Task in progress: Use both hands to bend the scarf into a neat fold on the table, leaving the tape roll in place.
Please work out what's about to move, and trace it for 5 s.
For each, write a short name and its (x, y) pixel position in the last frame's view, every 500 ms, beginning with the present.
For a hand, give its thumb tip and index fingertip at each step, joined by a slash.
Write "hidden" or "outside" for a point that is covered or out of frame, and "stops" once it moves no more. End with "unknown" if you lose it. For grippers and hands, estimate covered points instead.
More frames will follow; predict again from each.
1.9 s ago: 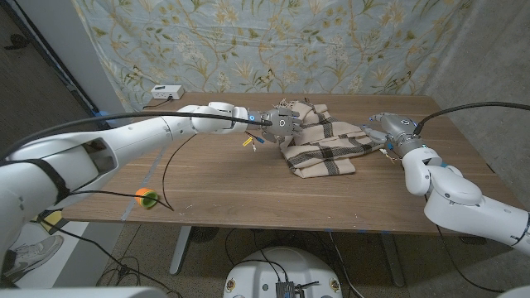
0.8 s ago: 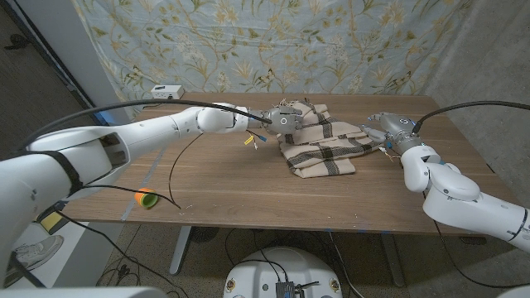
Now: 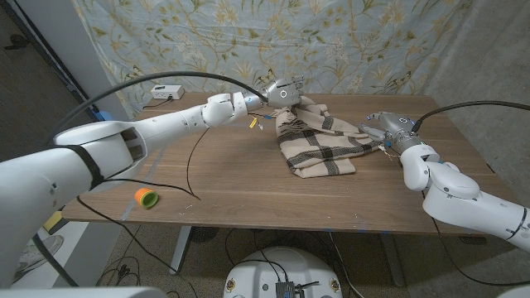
left robot hand: (296, 102)/(301, 97) (301, 89)/(306, 84) (309, 78)/(315, 74) (312, 81)/(318, 77) (315, 89)/(322, 84) (315, 97)/(323, 92) (314, 94)/(322, 86) (309, 86)/(314, 70) (289, 84)/(293, 67) (286, 90)/(291, 73) (295, 97)/(303, 82)
right robot hand: (360, 127)/(367, 118) (361, 127)/(369, 118) (367, 126)/(372, 118) (369, 123)/(374, 114) (373, 123)/(377, 113) (375, 123)/(379, 114) (375, 124)/(378, 114) (372, 124)/(376, 114) (368, 122)/(373, 111) stops

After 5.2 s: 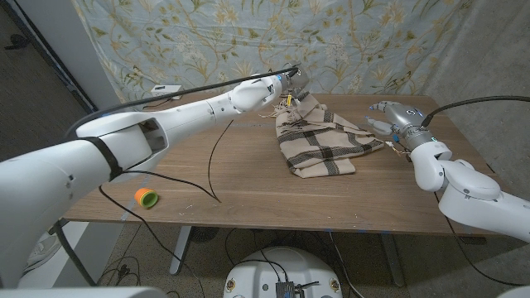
left robot hand: (298, 99)/(307, 86) (300, 106)/(308, 96) (301, 111)/(309, 105) (303, 111)/(310, 106) (303, 104)/(310, 99) (310, 97)/(317, 92) (323, 91)/(330, 86) (336, 92)/(343, 87) (341, 97)/(348, 93) stops
right robot hand: (365, 118)/(370, 108) (366, 118)/(371, 108) (367, 118)/(371, 108) (367, 118)/(372, 108) (367, 118)/(372, 108) (368, 118)/(372, 108) (372, 118)/(376, 108) (376, 120)/(381, 110) (379, 121)/(384, 111) (384, 122)/(388, 113) (384, 122)/(389, 113)

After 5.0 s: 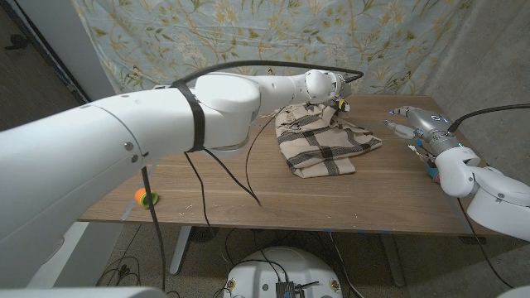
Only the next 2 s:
left robot hand: (341, 101)/(349, 95) (339, 94)/(345, 84) (339, 87)/(342, 70) (311, 81)/(312, 56) (270, 79)/(265, 52)
right robot hand: (384, 122)/(389, 113) (381, 120)/(386, 111) (376, 116)/(381, 108) (369, 111)/(374, 102) (366, 103)/(372, 96)

